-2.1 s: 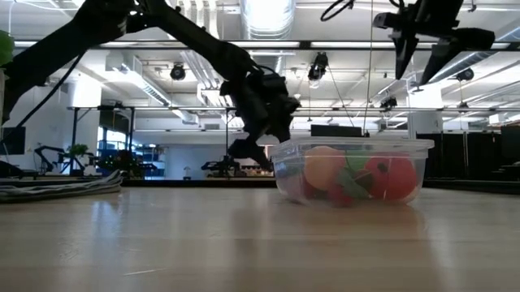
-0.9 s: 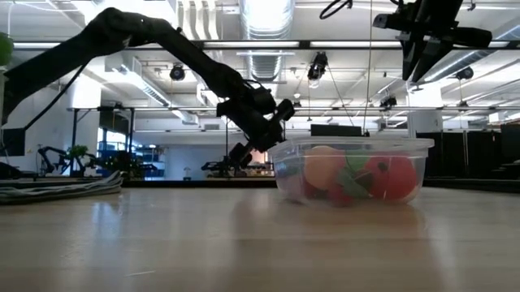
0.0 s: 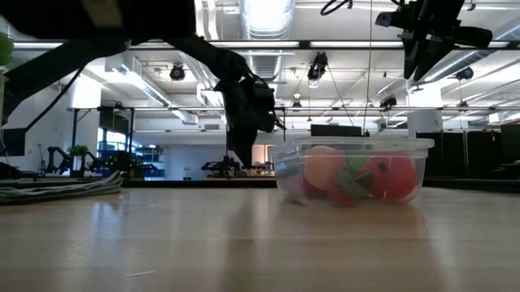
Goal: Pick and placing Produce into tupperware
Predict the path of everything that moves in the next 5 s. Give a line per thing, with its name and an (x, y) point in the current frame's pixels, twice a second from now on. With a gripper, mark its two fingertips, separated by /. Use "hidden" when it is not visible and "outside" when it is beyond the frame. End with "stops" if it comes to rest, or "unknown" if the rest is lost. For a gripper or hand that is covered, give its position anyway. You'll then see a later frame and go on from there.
red toy fruit: hidden hidden hidden hidden hidden (250, 183) (237, 183) stops
orange toy fruit: hidden hidden hidden hidden hidden hidden (280, 183) (284, 182) (292, 182) stops
robot's left gripper: (249, 168)/(249, 168) (287, 160)/(287, 160) (301, 136)/(301, 135) (271, 135)/(271, 135) (247, 150)/(247, 150) (239, 144)/(239, 144) (245, 154)/(245, 154) (254, 185)/(254, 185) (268, 191)/(269, 191) (252, 167)/(253, 166) (231, 127)/(234, 126)
robot's right gripper: (407, 79)/(414, 80) (407, 79)/(414, 80) (371, 116)/(375, 118) (346, 169)/(349, 171) (339, 186)/(342, 188) (311, 187)/(313, 189) (334, 171)/(336, 172) (347, 159)/(350, 160) (368, 145)/(371, 146) (354, 154)/(362, 159) (316, 161)/(341, 174)

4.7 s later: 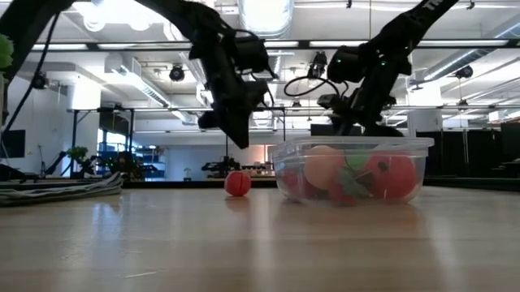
robot's left gripper: (244, 150)/(245, 150) (216, 114)/(221, 112) (201, 115)/(205, 113) (197, 126)/(201, 125) (195, 137)/(198, 136) (212, 143)/(214, 142) (225, 136)/(224, 134) (217, 161)/(234, 151) (222, 173)/(244, 167) (227, 183)/(252, 177) (226, 189)/(249, 184)
robot's right gripper: (336, 154)/(352, 162) (311, 172)/(339, 186) (307, 180)/(335, 190) (318, 183)/(340, 189) (310, 150)/(330, 160) (339, 121)/(354, 134) (343, 102)/(363, 116) (363, 84)/(385, 97) (374, 99)/(397, 109) (387, 118)/(410, 123) (388, 119)/(409, 123)

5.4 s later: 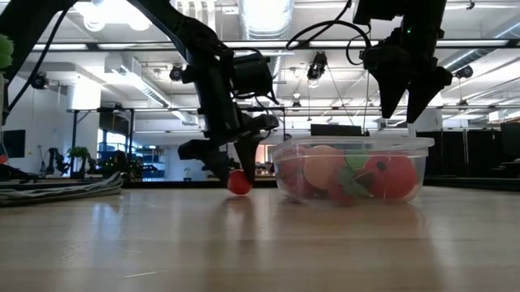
red toy fruit: (240, 182) (290, 105) (311, 120) (332, 135) (349, 148) (349, 148) (348, 149) (344, 156) stops
robot's left gripper: (231, 188)/(248, 183) (285, 120)/(297, 107) (319, 123)/(329, 100) (314, 116)/(332, 80) (256, 27)/outside (164, 20)/outside (135, 50)/(107, 8) (136, 104)/(117, 68) (135, 120)/(118, 85) (134, 126)/(118, 92) (134, 126)/(118, 92)
robot's right gripper: (388, 119)/(409, 123) (387, 118)/(409, 122) (384, 98)/(410, 106) (386, 79)/(409, 92) (403, 4)/(405, 46) outside/(427, 4) outside (412, 67)/(403, 87) stops

